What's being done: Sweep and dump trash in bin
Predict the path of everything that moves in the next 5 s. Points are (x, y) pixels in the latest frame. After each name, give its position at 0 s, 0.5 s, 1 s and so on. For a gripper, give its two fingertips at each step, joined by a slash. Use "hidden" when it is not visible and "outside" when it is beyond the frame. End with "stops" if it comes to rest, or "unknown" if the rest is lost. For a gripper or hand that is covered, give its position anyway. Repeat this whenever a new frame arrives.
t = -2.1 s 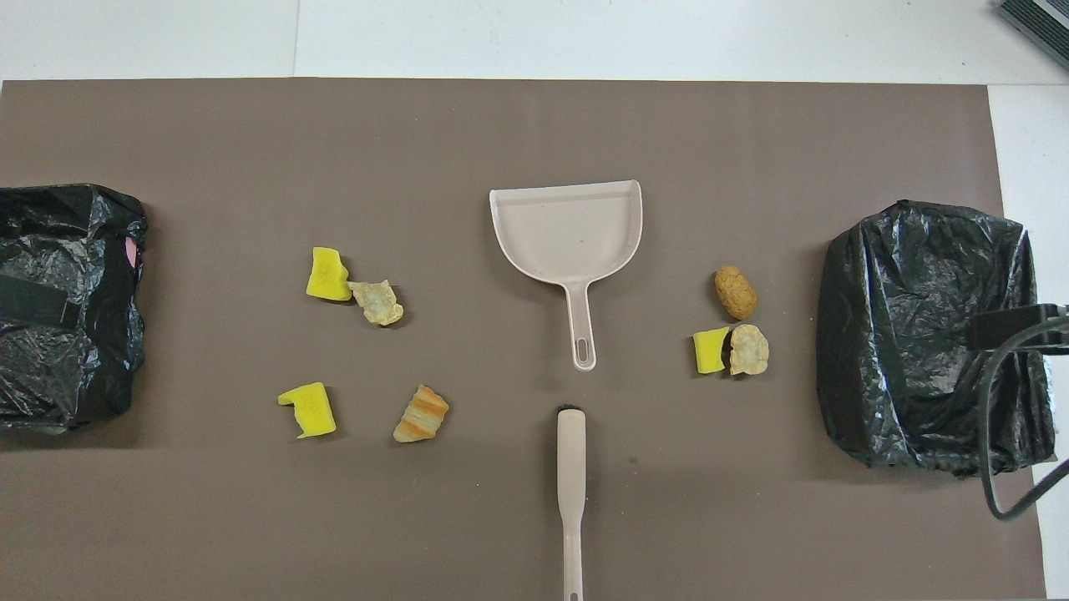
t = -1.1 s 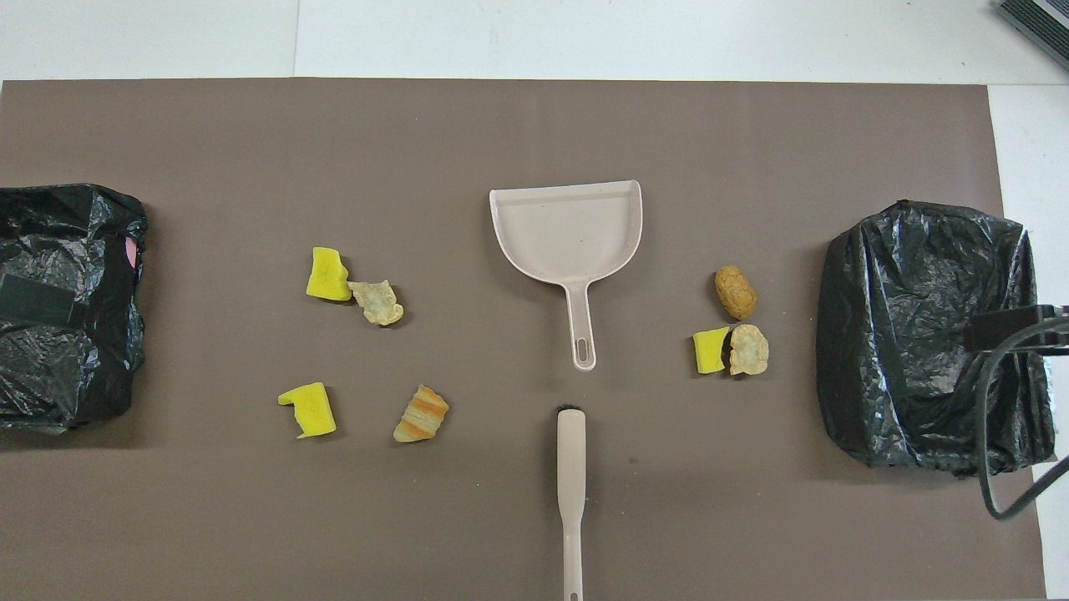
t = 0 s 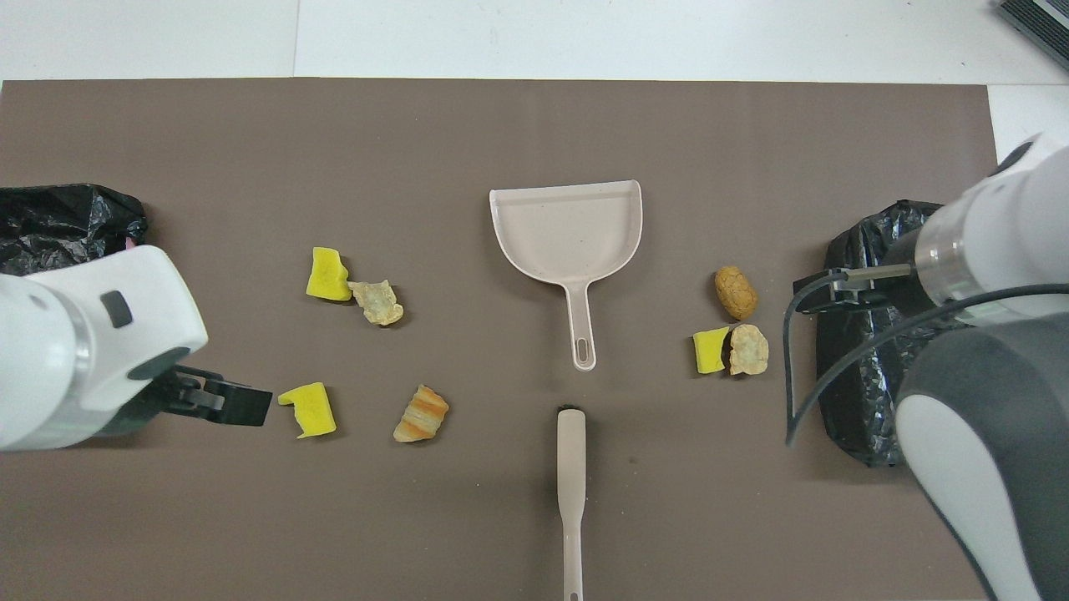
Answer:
beige dustpan: (570, 247) (570, 247) (570, 247) (570, 247) (570, 247) (570, 247) (574, 242) (591, 230) (609, 239) (592, 296) (562, 352)
beige hand brush: (571, 504) (571, 504) (571, 504) (571, 504) (571, 504) (571, 504) (570, 507) (537, 499) (439, 456) (318, 416) (275, 440)
robot's left gripper: (254, 400)/(159, 376) (375, 463)/(288, 443) (489, 513)/(412, 501) (583, 550)/(514, 542) (600, 559)/(536, 550) (588, 554)/(548, 549) (574, 566)/(555, 563) (550, 567)/(532, 565) (439, 497)/(420, 501) (330, 452)/(310, 458) (275, 498)/(256, 506)
robot's right gripper: (896, 296)/(805, 301) (739, 272)/(665, 269) (647, 287)/(581, 285) (625, 310)/(561, 307) (613, 332)/(551, 331) (594, 336)/(560, 335) (595, 327)/(574, 328) (632, 311)/(609, 316) (713, 314)/(696, 329) (700, 339)/(692, 360) (680, 382)/(674, 404)

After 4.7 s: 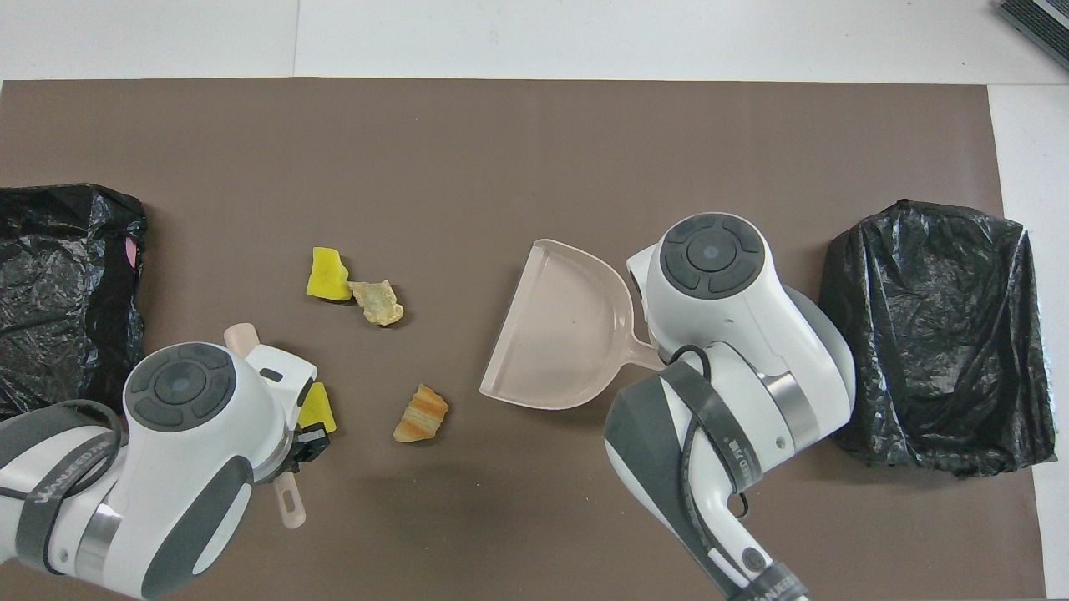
beige dustpan: (571, 331) (553, 372) (542, 397) (539, 404) (543, 399) (543, 397) (531, 387) (501, 381) (492, 387) stops
beige hand brush: (266, 422) (284, 456) (307, 469) (352, 466) (492, 456) (461, 416) (393, 339) (295, 273) (268, 293) (288, 321) (367, 369)
notched yellow sponge piece: (307, 409) (317, 411) (336, 415) (381, 418) (528, 416) (517, 400) (498, 380) (470, 370) (461, 375) (466, 377) (476, 395)
yellow sponge piece: (327, 274) (327, 274) (327, 274) (327, 274) (327, 274) (327, 274) (327, 274) (327, 274) (330, 280) (342, 294) (418, 356)
striped croissant piece: (421, 414) (421, 414) (421, 414) (438, 413) (560, 393) (563, 392) (553, 384) (524, 377) hidden hidden hidden
pale jagged bread piece: (377, 302) (377, 302) (377, 302) (377, 302) (377, 302) (377, 302) (377, 302) (377, 302) (377, 302) (391, 308) (454, 331)
robot's left gripper: (288, 467)/(268, 475) (283, 510)/(265, 516) (335, 516)/(316, 520) (393, 504)/(375, 507) (504, 505)/(486, 504) (493, 486)/(475, 486) (393, 376)/(374, 376) (272, 311)/(254, 308) (251, 345)/(235, 339) (301, 384)/(287, 376) (382, 438)/(369, 428)
robot's right gripper: (687, 360)/(681, 382) (670, 394)/(665, 417) (641, 417)/(637, 440) (653, 413)/(648, 435) (653, 415)/(647, 437) (653, 415)/(647, 437) (645, 414)/(638, 435) (598, 405)/(591, 426) (599, 417)/(590, 437) stops

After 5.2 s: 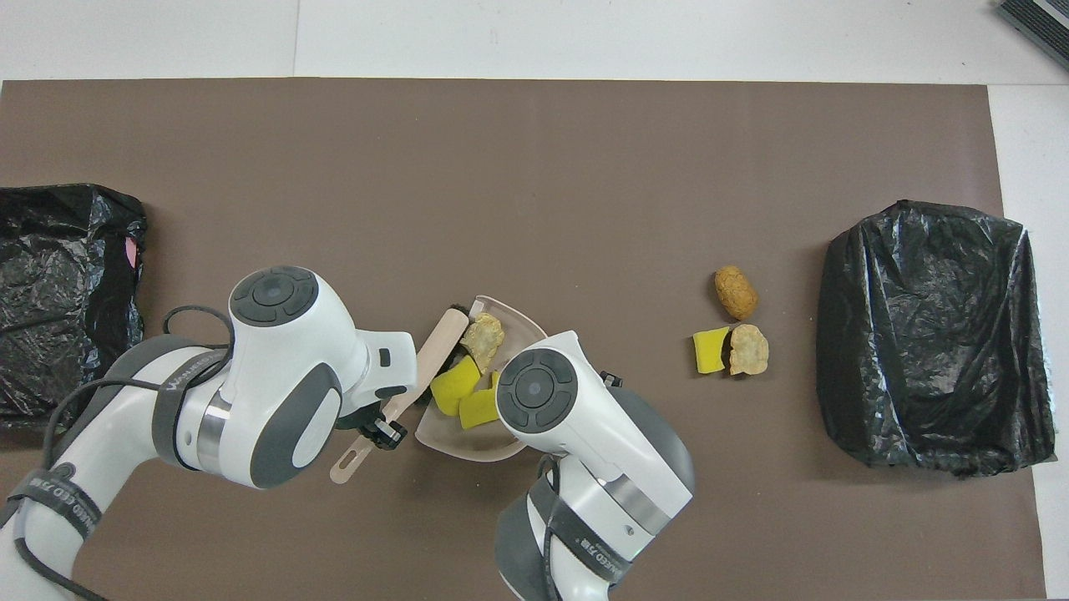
beige dustpan: (496, 389) (496, 389) (499, 385) (531, 350) (626, 297) (744, 259) (935, 278) (1038, 300) (1054, 311) (1052, 311) (1067, 295)
beige hand brush: (404, 391) (417, 421) (412, 426) (407, 429) (419, 442) (451, 473) (480, 517) (492, 537) stops
notched yellow sponge piece: (481, 404) (489, 424) (489, 421) (518, 388) (607, 338) (728, 304) (918, 324) (1029, 345) (1020, 362) (999, 365) (987, 345)
yellow sponge piece: (454, 386) (464, 409) (460, 408) (472, 376) (547, 325) (658, 292) (848, 315) (960, 347) (966, 367) (955, 371) (947, 376)
striped croissant piece: hidden hidden (518, 381) (547, 354) (641, 304) (760, 271) (949, 288) (1047, 298) (1038, 316) (1006, 318) (904, 279)
pale jagged bread piece: (483, 341) (483, 341) (484, 338) (511, 303) (600, 248) (718, 211) (900, 231) (992, 260) (982, 282) (952, 293) (940, 314)
robot's left gripper: (394, 447)/(380, 438) (414, 467)/(397, 463) (418, 473)/(400, 471) (417, 478)/(397, 479) (428, 493)/(408, 495) (479, 544)/(460, 546) (505, 591)/(487, 592) (507, 599)/outside outside (523, 556)/(469, 556) (489, 441)/(418, 432)
robot's right gripper: (606, 421)/(597, 442) (606, 421)/(597, 442) (606, 419)/(597, 439) (631, 396)/(621, 416) (742, 343)/(731, 365) (929, 302)/(919, 325) outside outside outside outside outside

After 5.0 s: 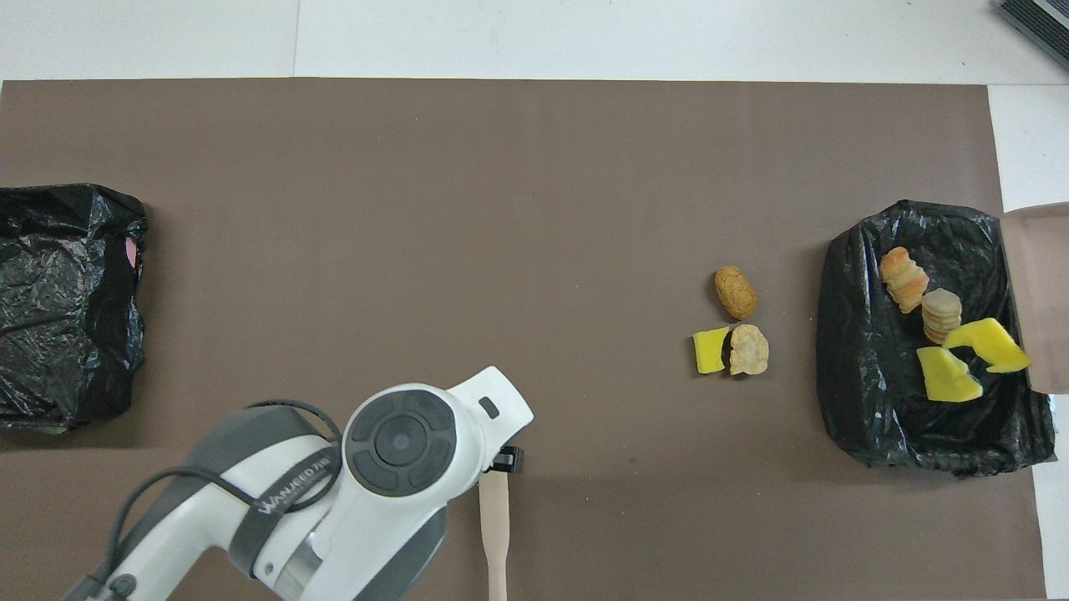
beige dustpan: (1067, 299) (1066, 259) (935, 221) (765, 216) (667, 227) (585, 245) (474, 281) stops
robot's left gripper: (495, 454)/(424, 446) (380, 356)/(294, 343) (203, 314)/(101, 296) (166, 308)/(61, 292) (119, 298)/(16, 291) (114, 297)/(11, 290) (119, 297)/(16, 289) (128, 287)/(26, 278) (257, 257)/(166, 239) (398, 268)/(322, 257) (473, 322)/(407, 314)
robot's right gripper: outside outside (1057, 295)/(1030, 316) (789, 335)/(762, 344) (598, 358)/(575, 359) (513, 372)/(491, 373) (485, 382)/(464, 382) (508, 375)/(441, 376) (531, 467)/(455, 473) (537, 568)/(468, 575) outside

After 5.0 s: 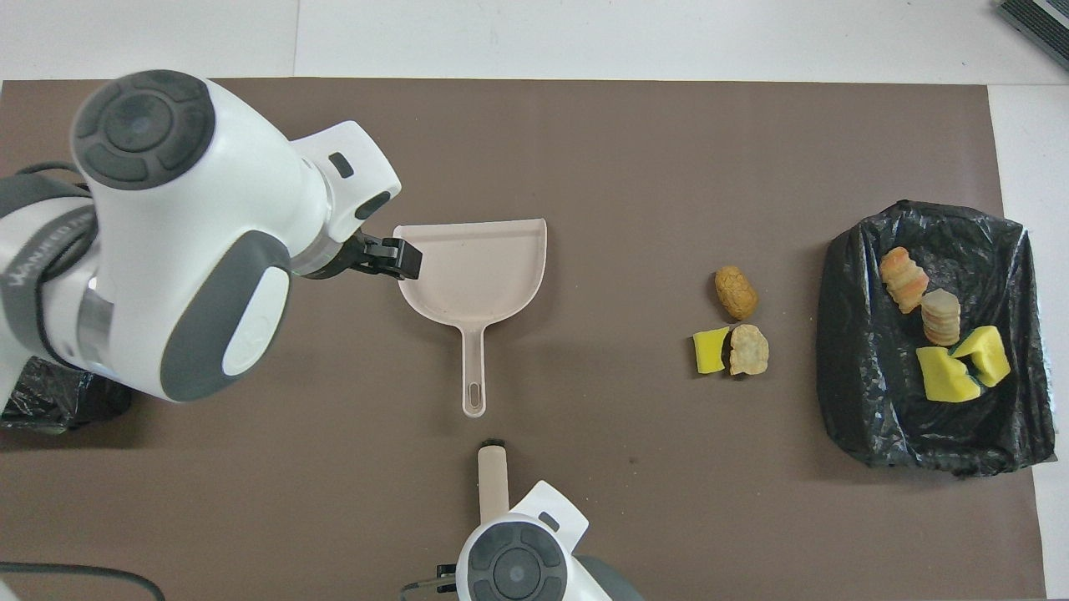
beige dustpan: (471, 282) (471, 282) (471, 282) (471, 282) (474, 279) (482, 276) (492, 286) (503, 312) (503, 348) (496, 375) (498, 376)
beige hand brush: (494, 538) (494, 538) (494, 538) (576, 499) (676, 451) (773, 413) (784, 419) (719, 435) (631, 455) (584, 455) (603, 431)
yellow and green sponge piece: (712, 349) (712, 349) (712, 349) (712, 349) (712, 349) (712, 349) (701, 351) (655, 357) (573, 372) (515, 383) (502, 380)
pale oval bread piece: (748, 349) (748, 349) (748, 349) (748, 349) (748, 349) (748, 349) (734, 353) (681, 364) (597, 380) (541, 392) (526, 389)
robot's left gripper: (470, 317)/(403, 309) (489, 347)/(426, 339) (494, 346)/(432, 340) (491, 346)/(439, 341) (480, 347)/(458, 345) (465, 344)/(444, 337) (447, 345)/(431, 331) (439, 353)/(430, 333) (433, 381)/(430, 359) (427, 399)/(425, 376) (424, 397)/(420, 375)
robot's right gripper: outside outside outside (554, 583)/(535, 582) (692, 512)/(672, 512) (815, 464)/(794, 466) (826, 478)/(807, 481) (736, 488)/(718, 491) (632, 524)/(614, 523) (571, 528)/(554, 526) (671, 474)/(652, 474)

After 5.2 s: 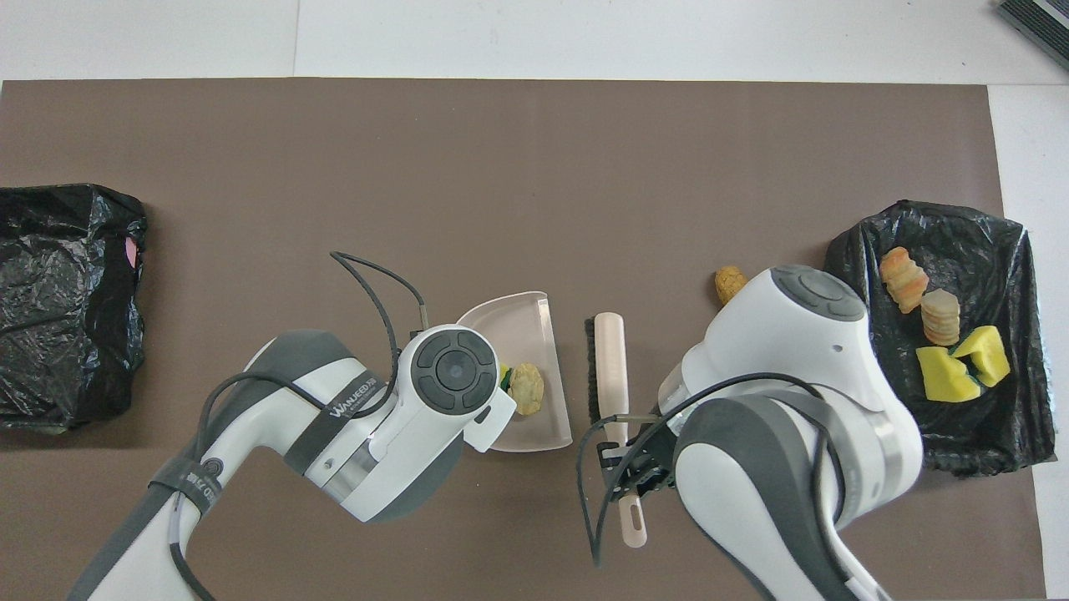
beige dustpan: (501, 376) (521, 342) (523, 341) (525, 354) (520, 367) (518, 371) (510, 364) (485, 345) (404, 311) (244, 259) (144, 244)
beige hand brush: (618, 424) (806, 311) (810, 320) (740, 364) (645, 413) (580, 442) (646, 428) (637, 460) (602, 481) (562, 509) (570, 516)
yellow and green sponge piece: (501, 379) (516, 349) (518, 346) (523, 351) hidden hidden hidden (454, 352) (372, 326) (210, 285) (114, 272)
pale oval bread piece: (524, 387) (543, 354) (546, 352) (550, 365) (548, 376) hidden (515, 369) (484, 358) (406, 329) (247, 281) (152, 267)
brown nugget: (735, 292) (735, 292) (735, 292) (688, 314) (598, 353) (536, 370) (536, 358) (514, 340) (436, 306) (281, 257) (187, 240)
robot's left gripper: (425, 394)/(420, 372) (445, 378)/(438, 357) (457, 387)/(451, 366) (449, 397)/(444, 376) (445, 402)/(440, 381) (439, 397)/(435, 376) (433, 386)/(430, 364) (399, 360)/(398, 337) (249, 302)/(247, 277) (53, 274)/(49, 246) outside
robot's right gripper: (727, 443)/(707, 446) (851, 358)/(833, 365) (806, 398)/(789, 404) (705, 454)/(689, 458) (607, 502)/(591, 505) (605, 486)/(588, 488) (677, 498)/(657, 501) (659, 535)/(640, 538) (575, 588)/(555, 588) (581, 591)/(563, 591) (583, 590)/(565, 590)

